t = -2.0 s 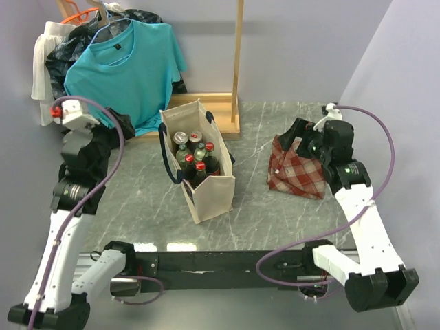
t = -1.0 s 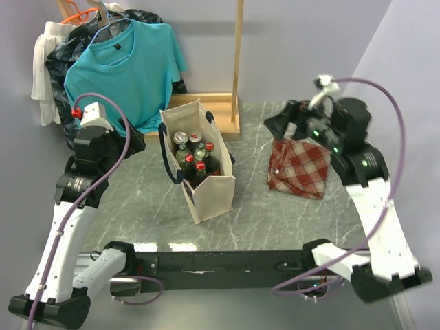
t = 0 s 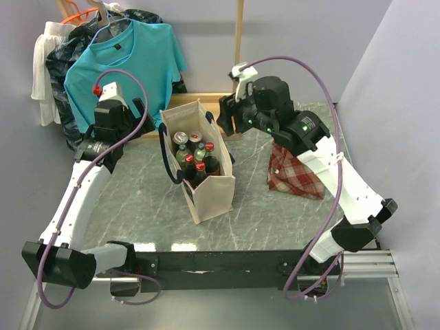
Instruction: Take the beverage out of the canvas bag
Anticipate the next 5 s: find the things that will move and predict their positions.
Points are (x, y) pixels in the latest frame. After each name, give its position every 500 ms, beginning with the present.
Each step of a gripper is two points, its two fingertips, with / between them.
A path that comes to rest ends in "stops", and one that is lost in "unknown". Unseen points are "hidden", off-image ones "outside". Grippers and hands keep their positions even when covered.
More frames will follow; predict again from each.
robot's right gripper: (217, 121)/(232, 113) (208, 143)/(227, 133) (203, 153)/(220, 143) (201, 157)/(215, 148) (201, 156)/(215, 148) (202, 153)/(212, 147) (204, 151)/(212, 147) (204, 151)/(212, 147) (206, 150)/(213, 146) (207, 150)/(214, 146) (209, 146)/(216, 141)

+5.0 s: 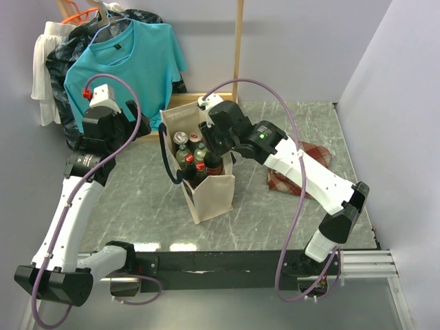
cola bottle with red cap: (213, 163) (215, 153) (218, 147) (219, 146) (221, 142) (223, 136) (228, 126) (241, 122) (253, 120) (254, 122) (246, 127)
robot's right gripper: (209, 145)/(216, 141) (211, 128)/(219, 123) (213, 127)/(221, 122) (211, 125)/(219, 119) (216, 120)/(224, 114) (218, 110)/(227, 104) (222, 96)/(232, 90) (238, 80)/(248, 76) (257, 74)/(267, 71) (254, 97)/(262, 95) (245, 95)/(253, 93)

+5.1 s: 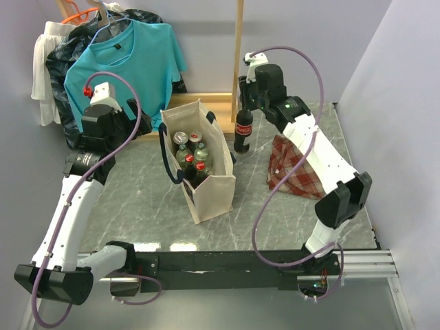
cola bottle with red cap: (243, 128) (238, 131) stops
robot's left gripper: (125, 125)/(149, 117) (124, 124)/(148, 117) (124, 125)/(149, 117) (125, 126)/(150, 118) (125, 127)/(150, 120) (124, 127)/(149, 119) (124, 127)/(149, 119) (124, 128)/(148, 121) (119, 134)/(143, 125) (118, 136)/(140, 125) (135, 135)/(157, 127)
robot's right gripper: (241, 98)/(249, 95) (234, 104)/(241, 102) (232, 103)/(239, 101) (230, 102)/(237, 100) (230, 103)/(237, 101) (230, 103)/(237, 101) (229, 96)/(237, 93) (231, 92)/(240, 90) (244, 102)/(256, 99) (251, 122)/(264, 118) (254, 124)/(267, 121)

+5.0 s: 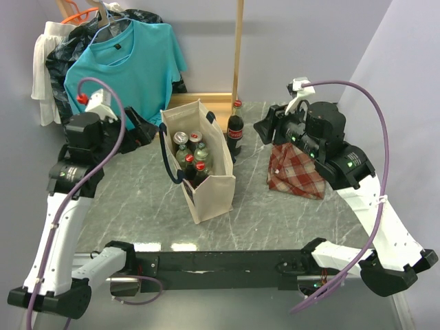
robot's left gripper: (135, 135)/(157, 128) (141, 147)/(162, 142) (140, 154)/(161, 149) (143, 156)/(163, 152) (146, 166)/(164, 161) (150, 171)/(167, 167) stops
robot's right gripper: (254, 124)/(267, 121) (244, 133)/(255, 129) (218, 143)/(227, 138) (203, 165)/(225, 148) (208, 163)/(231, 148) (197, 166)/(220, 150) (190, 169)/(214, 152) (191, 168)/(215, 151) (191, 169)/(214, 151) (188, 174)/(210, 155) (187, 174)/(206, 158)

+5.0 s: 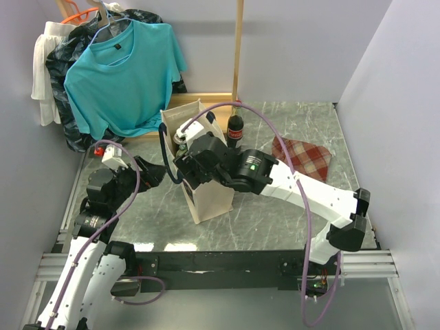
cola bottle with red cap: hidden hidden hidden hidden hidden hidden (211, 170) (215, 164) (217, 159) (213, 153) (216, 151)
robot's left gripper: (149, 172)/(166, 167) (149, 172)/(166, 167) (150, 172)/(166, 167) (150, 172)/(167, 167) (150, 172)/(167, 167) (149, 170)/(166, 164) (141, 145)/(162, 141) (143, 137)/(165, 134) stops
robot's right gripper: (187, 174)/(206, 158) (190, 171)/(204, 160) (194, 172)/(204, 165) (195, 171)/(202, 166) (196, 170)/(203, 165) (199, 168)/(206, 163) (205, 149)/(212, 144) (210, 143)/(218, 139) (213, 139)/(221, 135) (207, 130)/(216, 125) (209, 129)/(217, 124)

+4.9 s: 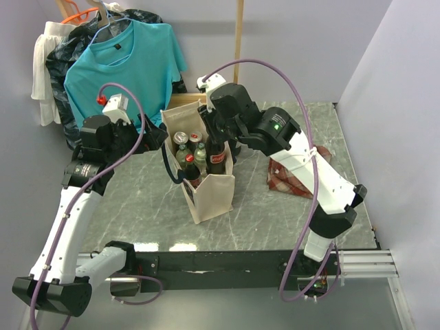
cola bottle with red cap: (216, 153) (218, 148) (221, 140) (225, 134) (230, 129) (234, 125) (242, 118) (256, 117) (268, 122) (265, 121) (257, 122)
robot's right gripper: (209, 129)/(217, 124) (212, 124)/(220, 120) (217, 117)/(225, 113) (220, 113)/(229, 108) (228, 103)/(237, 99) (231, 97)/(240, 93) (240, 90)/(249, 86) (255, 79)/(265, 76) (270, 88)/(280, 86) (267, 89)/(276, 88) (255, 93)/(263, 92)

